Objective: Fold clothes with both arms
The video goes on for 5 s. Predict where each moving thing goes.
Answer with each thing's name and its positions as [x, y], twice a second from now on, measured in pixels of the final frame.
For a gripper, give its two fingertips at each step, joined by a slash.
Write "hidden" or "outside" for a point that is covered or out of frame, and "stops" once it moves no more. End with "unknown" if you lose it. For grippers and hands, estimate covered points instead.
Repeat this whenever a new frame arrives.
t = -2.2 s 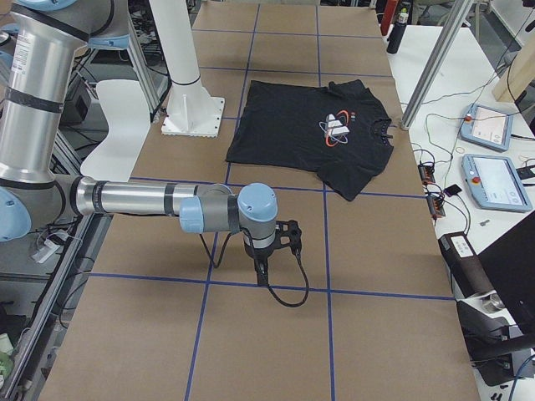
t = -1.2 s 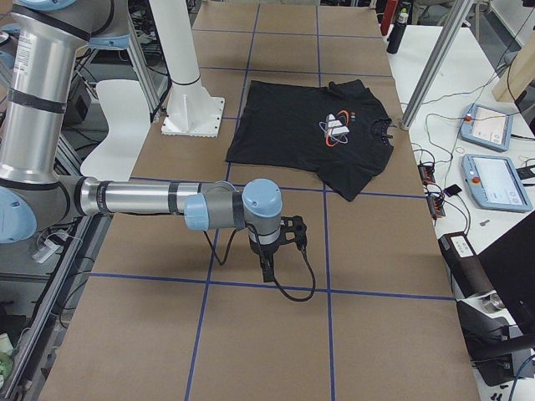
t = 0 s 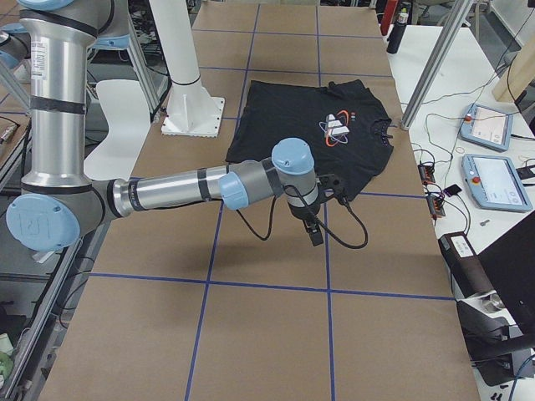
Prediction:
robot's right gripper: [312, 210]/[323, 235] [338, 182]/[346, 205] [348, 180]/[352, 200] [350, 181]/[353, 199] [349, 190]/[352, 203] [350, 194]/[351, 201] [352, 194]/[352, 194] [357, 172]/[357, 172] [360, 138]/[360, 138] [357, 137]/[357, 137] [352, 138]/[352, 138]

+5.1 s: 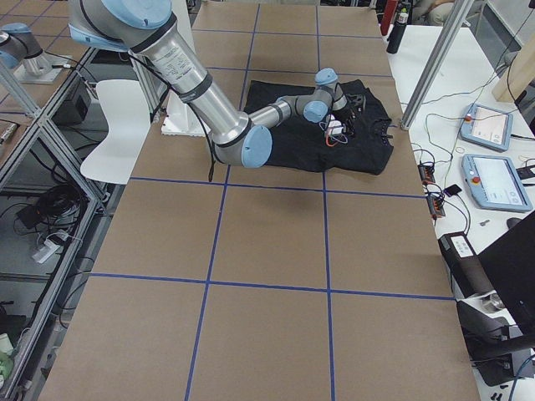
robot's left gripper: outside outside/[331, 5] [348, 21]/[343, 28] [355, 47]/[355, 54] [363, 64]/[365, 72] [360, 73]/[362, 81] [358, 78]/[359, 84] [358, 79]/[358, 84] [357, 81]/[357, 84] [357, 83]/[357, 83] [360, 78]/[360, 79]
robot's right gripper: [353, 137]/[352, 138] [356, 120]/[356, 131] [355, 126]/[357, 143] [352, 165]/[358, 186] [346, 189]/[353, 213] stops

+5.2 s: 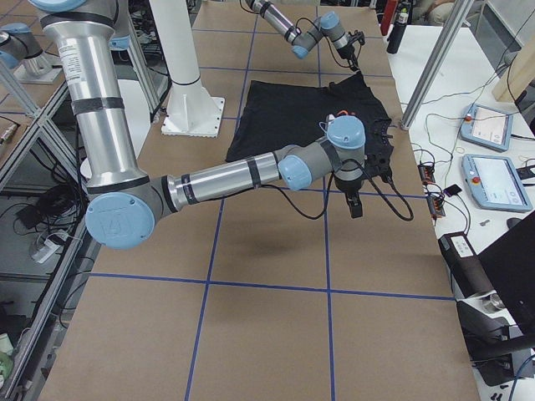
robot's left gripper: [359, 77]/[359, 77] [357, 78]/[357, 78] [356, 93]/[356, 93] [352, 98]/[353, 101] [346, 86]/[346, 95] [324, 65]/[320, 73] [303, 57]/[297, 62] [285, 64]/[280, 71] [272, 71]/[266, 78] [264, 75]/[259, 82] [257, 80]/[254, 86]
robot's right gripper: [346, 191]/[354, 215] [346, 190]/[354, 215] [346, 191]/[354, 215] [345, 191]/[353, 215] [345, 186]/[352, 210] [326, 158]/[328, 181] [290, 142]/[288, 163] [265, 134]/[259, 152] [252, 134]/[247, 151] stops

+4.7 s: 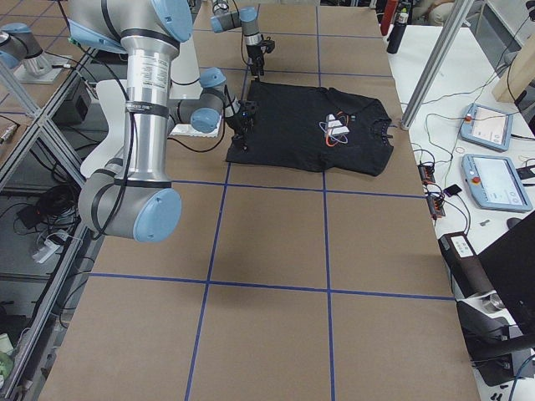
robot's left gripper: [262, 76]/[257, 83] [255, 81]/[251, 87] [252, 82]/[249, 88] [252, 83]/[249, 87] [252, 84]/[250, 87] [251, 85]/[251, 85] [252, 84]/[252, 85] [253, 84]/[253, 84] stops
robot's right gripper: [253, 133]/[248, 151] [253, 133]/[248, 151] [254, 133]/[249, 151] [254, 133]/[249, 150] [254, 133]/[249, 150] [254, 134]/[249, 151] [254, 137]/[248, 155] [248, 140]/[241, 156] [241, 145]/[234, 159] [233, 149]/[228, 161] [230, 153]/[226, 162]

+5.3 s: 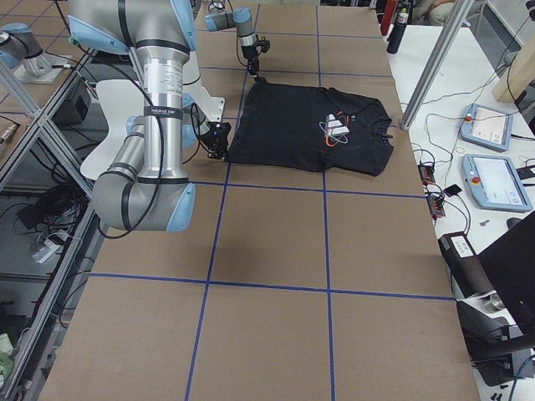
black printed T-shirt: [312, 128] [312, 128] [312, 128] [312, 127] [313, 124] [303, 117] [280, 108] [286, 111] [293, 115] [298, 114] [300, 114]
robot's left gripper: [257, 83]/[257, 83] [257, 83]/[257, 83] [257, 83]/[257, 83] [256, 81]/[256, 81] [256, 65]/[256, 65] [247, 46]/[247, 46] [224, 29]/[224, 29] [241, 45]/[241, 45] [279, 47]/[279, 47] [304, 52]/[304, 52] [325, 63]/[325, 63]
robot's right gripper: [229, 157]/[227, 161] [229, 158]/[226, 163] [228, 158]/[226, 161] [231, 157]/[231, 157] [251, 138]/[251, 138] [239, 109]/[239, 109] [211, 95]/[211, 95] [238, 103]/[238, 103] [280, 116]/[280, 116] [304, 117]/[304, 117] [323, 119]/[323, 119]

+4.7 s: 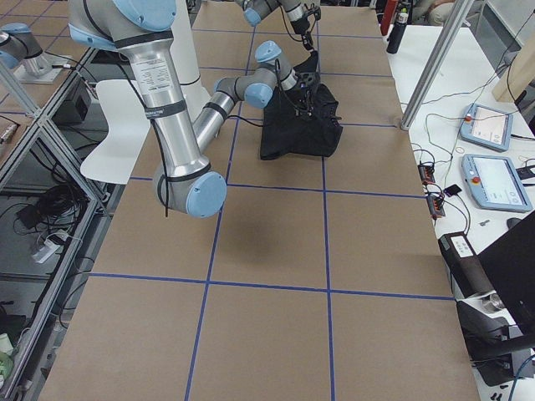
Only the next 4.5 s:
black printed T-shirt: [299, 114] [301, 115] [302, 116] [303, 116] [305, 115] [306, 117] stops
robot's left gripper: [311, 56]/[311, 56] [329, 66]/[329, 67] [334, 76]/[334, 76] [334, 78]/[334, 79] [336, 76]/[336, 76] [338, 72]/[337, 76] [323, 58]/[316, 66] [296, 63]/[290, 68] [279, 78]/[275, 83] [276, 85]/[275, 86]
robot's right gripper: [311, 117]/[311, 117] [327, 122]/[327, 122] [334, 136]/[334, 136] [335, 143]/[335, 143] [335, 146]/[335, 146] [338, 142]/[336, 148] [332, 126]/[330, 143] [327, 127]/[325, 145] stops

